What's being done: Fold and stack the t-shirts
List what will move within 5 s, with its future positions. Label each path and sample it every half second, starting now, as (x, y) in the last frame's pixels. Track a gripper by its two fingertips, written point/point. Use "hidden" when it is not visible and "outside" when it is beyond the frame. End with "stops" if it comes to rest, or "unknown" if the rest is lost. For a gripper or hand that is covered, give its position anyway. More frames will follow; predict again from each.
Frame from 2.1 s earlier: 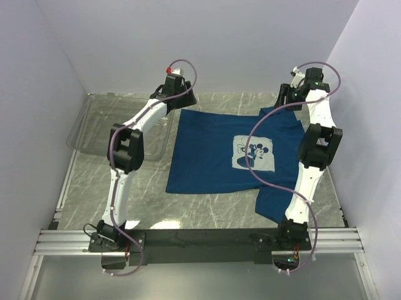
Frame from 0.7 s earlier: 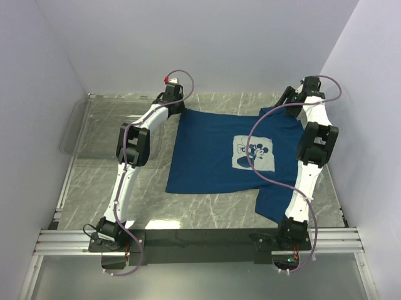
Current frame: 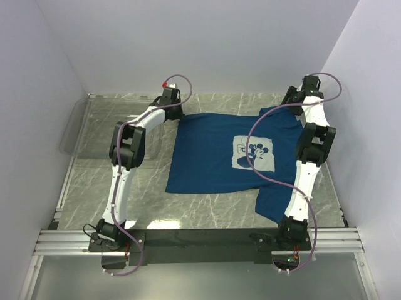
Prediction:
blue t-shirt with cartoon print: (238, 157) (239, 159) (240, 161) (241, 166) (242, 167) (242, 167) (242, 167) (242, 167) (242, 164) (241, 159) (240, 154)
robot's left gripper: (182, 117)/(182, 117) (181, 123)/(181, 123) (180, 125)/(180, 125) (175, 136)/(175, 136) (173, 138)/(173, 138) (174, 138)/(174, 138) (176, 141)/(176, 141) (177, 141)/(177, 141) (174, 132)/(174, 132) (169, 108)/(169, 108) (170, 98)/(170, 98)
robot's right gripper: (279, 107)/(289, 112) (281, 118)/(293, 120) (289, 127)/(290, 127) (289, 146)/(290, 146) (293, 127)/(304, 127) (286, 127)/(295, 130) (287, 122)/(294, 125) (289, 124)/(290, 124) (292, 116)/(292, 116) (308, 98)/(308, 98) (316, 91)/(316, 91)

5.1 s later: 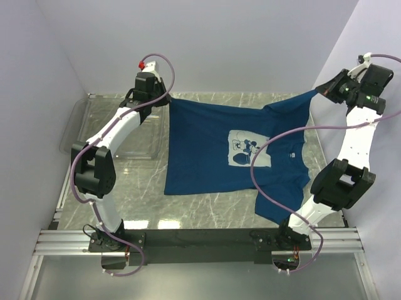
blue t-shirt with cartoon print: (240, 152) (239, 129) (263, 111) (257, 130) (243, 146) (230, 158) (226, 149) (226, 150) (226, 152) stops
robot's left gripper: (170, 97)/(170, 97) (152, 73)/(152, 73) (129, 44)/(129, 44) (143, 59)/(143, 59) (175, 105)/(175, 105) (174, 91)/(174, 91) (168, 89)/(168, 89) (172, 93)/(172, 93) (172, 91)/(172, 91) (171, 90)/(171, 90) (171, 97)/(171, 97)
robot's right gripper: (317, 88)/(317, 88) (347, 59)/(347, 59) (398, 20)/(398, 20) (383, 20)/(383, 20) (306, 104)/(306, 104) (296, 108)/(296, 108) (301, 96)/(301, 96) (308, 97)/(308, 97) (299, 100)/(299, 100) (292, 106)/(292, 106) (292, 110)/(292, 110)

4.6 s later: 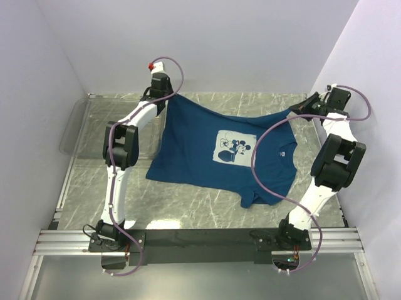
robot's left gripper: (171, 90)/(171, 90) (171, 97)/(171, 97) (171, 101)/(171, 101) (169, 101)/(169, 101) (167, 104)/(167, 104) (165, 106)/(165, 106) (166, 108)/(166, 108) (162, 108)/(169, 109) (159, 100)/(170, 101) (152, 114)/(165, 114) (148, 123)/(162, 123)
robot's right gripper: (290, 108)/(290, 108) (292, 111)/(292, 111) (290, 114)/(290, 114) (296, 115)/(296, 115) (298, 119)/(298, 119) (297, 131)/(297, 131) (296, 143)/(296, 143) (296, 145)/(296, 145) (294, 147)/(294, 147) (293, 150)/(293, 150) (290, 156)/(290, 156)

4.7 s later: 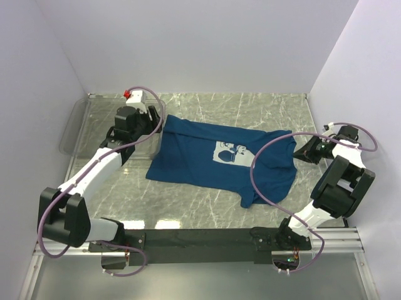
robot's left gripper: (149, 120)/(163, 120) (149, 125)/(162, 125) (147, 134)/(160, 134) (145, 142)/(158, 141) stops
robot's right gripper: (293, 155)/(293, 155) (284, 153)/(289, 155) (260, 158)/(266, 154) (261, 163)/(267, 159) (264, 160)/(264, 160) (262, 146)/(262, 146) (260, 156)/(262, 155) (263, 157)/(263, 157) (264, 150)/(264, 150) (263, 153)/(264, 152) (258, 156)/(258, 156)

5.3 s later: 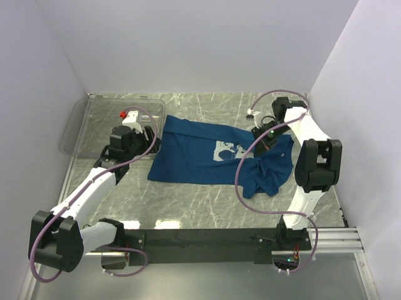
robot's right gripper: (255, 156)/(255, 156) (262, 156)/(268, 153) (267, 162)/(273, 160) (265, 166)/(270, 165) (267, 164)/(267, 164) (272, 161)/(272, 161) (281, 163)/(284, 163) (253, 164)/(258, 161) (252, 168)/(257, 166) (256, 164)/(256, 164) (258, 165)/(262, 164)

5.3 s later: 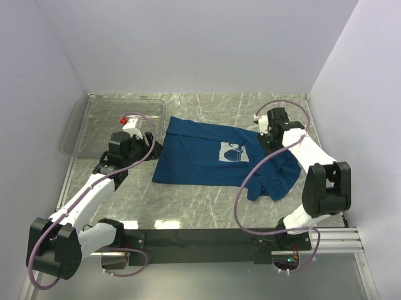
robot's left gripper: (152, 148)/(164, 147) (152, 147)/(164, 146) (152, 148)/(164, 147) (152, 148)/(164, 147) (152, 148)/(164, 147) (152, 147)/(164, 147) (152, 149)/(164, 148) (153, 152)/(164, 151) (155, 154)/(166, 153) (160, 146)/(171, 144) (181, 123)/(187, 121)
robot's right gripper: (266, 157)/(270, 155) (247, 165)/(252, 161) (250, 166)/(250, 166) (248, 164)/(253, 161) (250, 166)/(250, 166) (257, 163)/(257, 162) (252, 165)/(258, 161) (284, 146)/(291, 146) (290, 136)/(297, 138) (290, 139)/(292, 139) (295, 138)/(295, 138)

